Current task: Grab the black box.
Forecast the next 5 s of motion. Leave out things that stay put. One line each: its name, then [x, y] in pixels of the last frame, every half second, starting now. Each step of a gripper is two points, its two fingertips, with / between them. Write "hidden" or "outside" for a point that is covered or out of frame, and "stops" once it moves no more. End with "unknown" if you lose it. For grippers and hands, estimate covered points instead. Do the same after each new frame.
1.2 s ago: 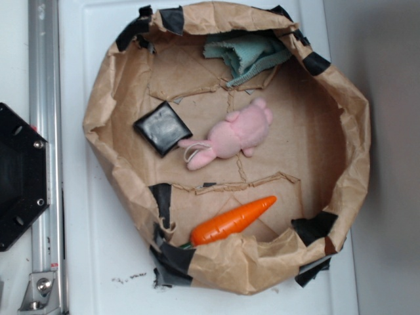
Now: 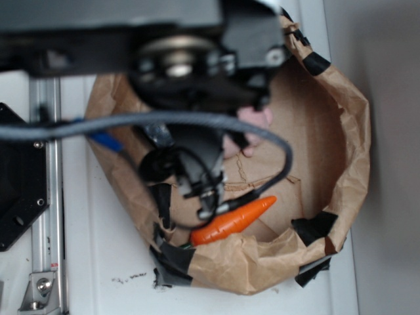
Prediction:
black robot gripper: [241, 142]/[184, 115] [221, 135]/[172, 109] [200, 129]/[161, 104] [192, 127]/[156, 102] [194, 127]/[159, 102] [200, 139]/[164, 114] [194, 138]/[158, 113] [183, 134]/[149, 109] [182, 141]/[148, 116] [189, 147]/[156, 122] [185, 145]/[157, 123]

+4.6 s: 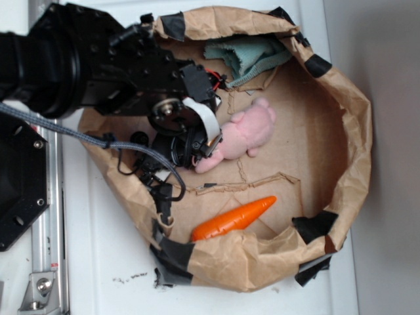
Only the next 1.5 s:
black robot gripper: [191, 148]/[159, 123] [183, 144]/[156, 123] [179, 127]/[156, 109] [209, 108]/[178, 90]

